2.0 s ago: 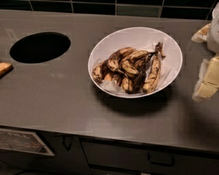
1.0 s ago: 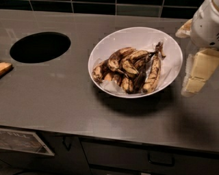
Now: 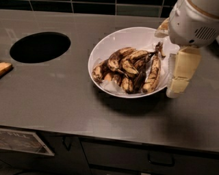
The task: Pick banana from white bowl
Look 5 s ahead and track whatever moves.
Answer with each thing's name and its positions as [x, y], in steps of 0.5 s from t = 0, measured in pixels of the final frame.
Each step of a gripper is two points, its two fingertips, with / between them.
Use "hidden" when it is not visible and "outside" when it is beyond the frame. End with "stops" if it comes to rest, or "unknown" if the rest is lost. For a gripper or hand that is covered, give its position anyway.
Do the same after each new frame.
robot gripper: [156, 35]/[170, 95] [157, 35]/[171, 96] [158, 36]/[171, 97] [161, 40]/[172, 97] [160, 41]/[169, 97] [155, 42]/[165, 97] [151, 42]/[160, 96] [152, 43]/[161, 97] [150, 44]/[160, 98] [147, 44]/[158, 97] [143, 45]/[155, 97]

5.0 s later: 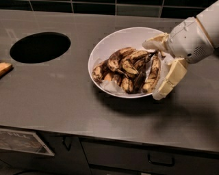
dark overripe banana: [139, 79] [139, 79] [139, 79] [139, 79] [139, 78] [138, 78] [136, 77] [132, 76] [128, 75] [126, 74] [124, 73]
robot gripper: [143, 45]/[155, 97] [140, 49]/[150, 95] [137, 60]/[142, 84] [137, 67]/[138, 75] [136, 68]/[138, 74] [134, 67]/[135, 72] [127, 64]/[127, 68] [119, 60]/[120, 64] [112, 56]/[113, 60] [108, 53]/[110, 57] [109, 51]/[110, 55]

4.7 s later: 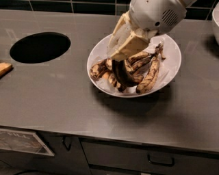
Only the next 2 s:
dark overripe banana: [125, 73] [124, 72] [122, 71] [119, 70] [116, 68]
robot gripper: [108, 52]/[109, 56] [109, 50]/[111, 54] [109, 47]/[111, 52] [108, 44]/[110, 49] [104, 39]/[106, 44]

